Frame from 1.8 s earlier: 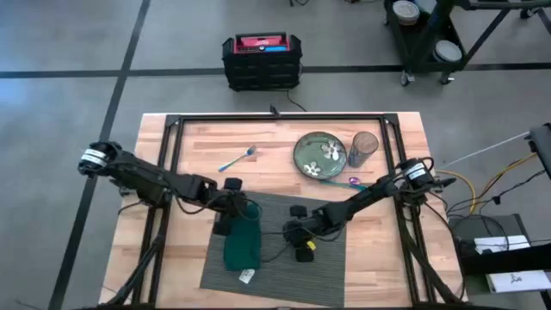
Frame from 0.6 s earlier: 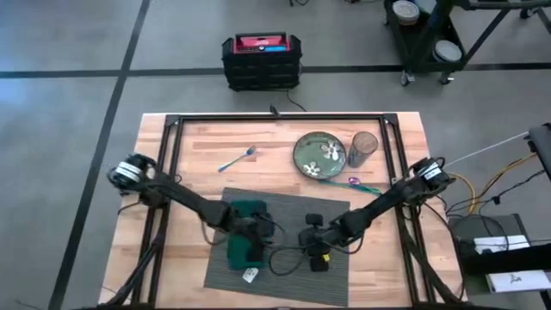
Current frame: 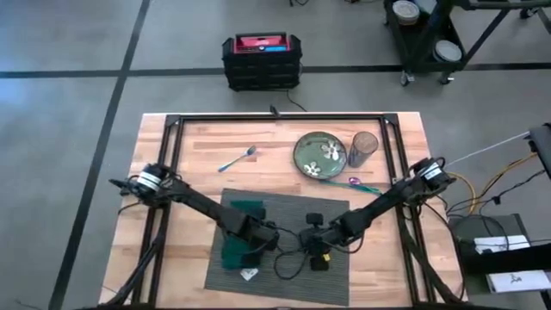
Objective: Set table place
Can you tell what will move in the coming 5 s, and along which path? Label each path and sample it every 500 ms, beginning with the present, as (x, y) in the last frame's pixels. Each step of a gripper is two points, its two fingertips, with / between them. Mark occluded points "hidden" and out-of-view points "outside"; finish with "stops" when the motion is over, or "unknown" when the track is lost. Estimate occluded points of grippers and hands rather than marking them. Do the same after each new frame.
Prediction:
folded dark green napkin: (243, 235) (235, 235) (233, 237) (232, 237) (231, 238) (232, 238) (231, 236) (231, 236) (231, 236) (230, 232) (229, 230)
left gripper: (252, 242)/(254, 238) (244, 242)/(245, 238) (244, 239)/(245, 235) (248, 224)/(250, 220) (244, 221)/(245, 217) (242, 237)/(244, 232) (238, 248)/(237, 243) (227, 247)/(226, 242) (220, 240)/(219, 235) (223, 229)/(222, 224) (231, 208)/(229, 202)
right gripper: (307, 241)/(307, 237) (307, 241)/(307, 237) (307, 241)/(307, 237) (306, 241)/(306, 237) (306, 240)/(306, 236) (316, 244)/(316, 239) (317, 239)/(317, 234) (316, 238)/(316, 234) (315, 236)/(315, 232) (315, 233)/(315, 229) (313, 226)/(313, 222)

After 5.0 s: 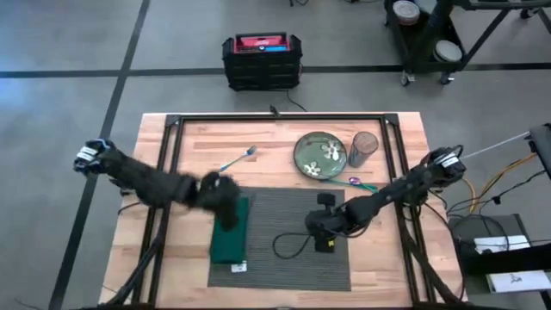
iridescent blue fork: (238, 158) (238, 158) (237, 159) (236, 160) (233, 167) (223, 214) (230, 230) (231, 231) (231, 234) hidden hidden
left gripper: (231, 208)/(229, 202) (239, 181)/(233, 172) (243, 164)/(236, 154) (240, 162)/(235, 155) (236, 167)/(233, 163) (225, 214)/(221, 213) (232, 229)/(228, 228) stops

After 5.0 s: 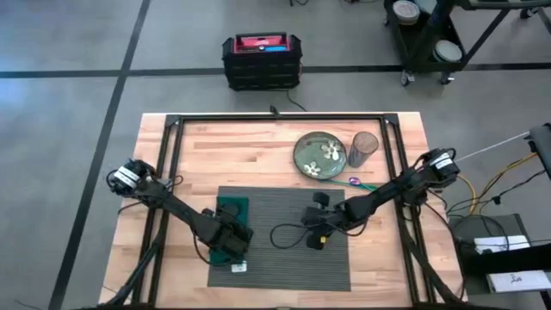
green plate with white flowers: (319, 156) (319, 156) (319, 156) (319, 156) (319, 156) (319, 156) (319, 156) (320, 150) (310, 157) (299, 164) (293, 178)
left gripper: (232, 232)/(228, 232) (233, 233)/(226, 231) (234, 233)/(225, 230) (235, 233)/(223, 230) (240, 216)/(229, 211) (245, 199)/(236, 193) (242, 198)/(232, 190) (242, 198)/(232, 190) (240, 198)/(230, 190) (238, 197)/(228, 190) (234, 200)/(225, 193)
right gripper: (308, 225)/(309, 220) (308, 225)/(309, 220) (308, 225)/(309, 220) (308, 225)/(309, 220) (313, 209)/(315, 199) (319, 193)/(320, 178) (313, 185)/(315, 173) (313, 177)/(313, 171) (305, 182)/(306, 176) (297, 187)/(298, 181) (294, 202)/(294, 196)

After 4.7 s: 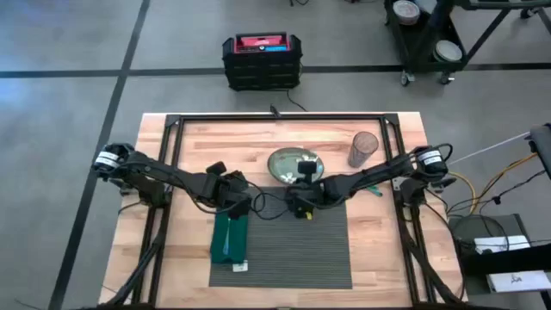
green plate with white flowers: (295, 167) (291, 185) (287, 204) (283, 222) (282, 222) stops
left gripper: (237, 197)/(227, 190) (232, 201)/(223, 194) (228, 205)/(219, 198) (224, 209)/(215, 202) (226, 215)/(218, 208) (228, 221)/(220, 214) (232, 224)/(224, 217) (236, 222)/(228, 215) stops
right gripper: (294, 189)/(295, 183) (293, 211)/(293, 204) (292, 233)/(291, 225) (290, 255)/(289, 246) (300, 251)/(300, 241) (310, 247)/(311, 236) (323, 233)/(325, 221) (346, 205)/(350, 194) (355, 193)/(361, 183) (358, 188)/(362, 182) (353, 188)/(356, 184)

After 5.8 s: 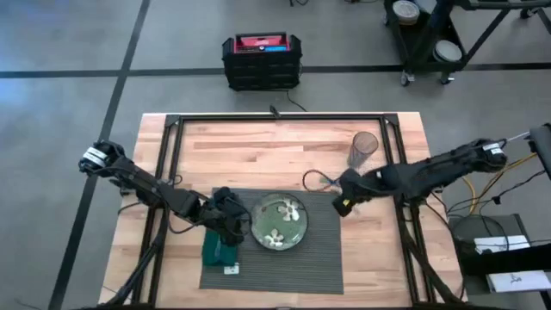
iridescent purple spoon: (348, 191) (335, 221) (334, 226) (335, 225) (337, 224) (340, 226) (340, 226) (339, 226) hidden hidden (331, 228)
left gripper: (237, 222)/(228, 215) (237, 222)/(228, 215) (237, 222)/(228, 215) (237, 222)/(229, 215) (238, 222)/(229, 215) (238, 222)/(230, 215) (238, 222)/(230, 215) (240, 225)/(232, 218) (244, 232)/(239, 225) (248, 238)/(245, 232) (245, 237)/(242, 232)
right gripper: (343, 191)/(346, 188) (332, 221)/(336, 219) (331, 226)/(335, 224) (333, 225)/(337, 224) (335, 224)/(339, 223) (337, 226)/(342, 225) (336, 228)/(343, 226) (334, 229)/(342, 225) (330, 228)/(339, 222) stops

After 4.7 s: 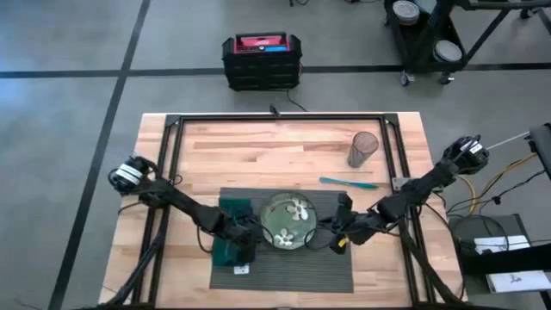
folded dark green napkin: (232, 232) (224, 225) stops
iridescent blue fork: (229, 235) (223, 227) stops
iridescent teal knife: (349, 183) (349, 183) (349, 183) (346, 183) (337, 182) (327, 182) (317, 182) (316, 182) (309, 178) (300, 177) (289, 177)
left gripper: (250, 240)/(247, 234) (241, 235)/(239, 230) (244, 237)/(242, 232) (244, 237)/(242, 232) (245, 226)/(243, 219) (256, 209)/(254, 200) (276, 185)/(276, 173) (292, 179)/(293, 175) (279, 179)/(279, 174) (281, 177)/(281, 172) (273, 178)/(273, 173)
right gripper: (328, 228)/(337, 220) (330, 226)/(338, 219) (354, 200)/(360, 190) (347, 186)/(350, 181) (342, 185)/(344, 181) (336, 185)/(338, 181) (330, 186)/(331, 182) (330, 187)/(331, 183) (327, 183)/(330, 177) (322, 180)/(325, 175) (311, 179)/(313, 174)

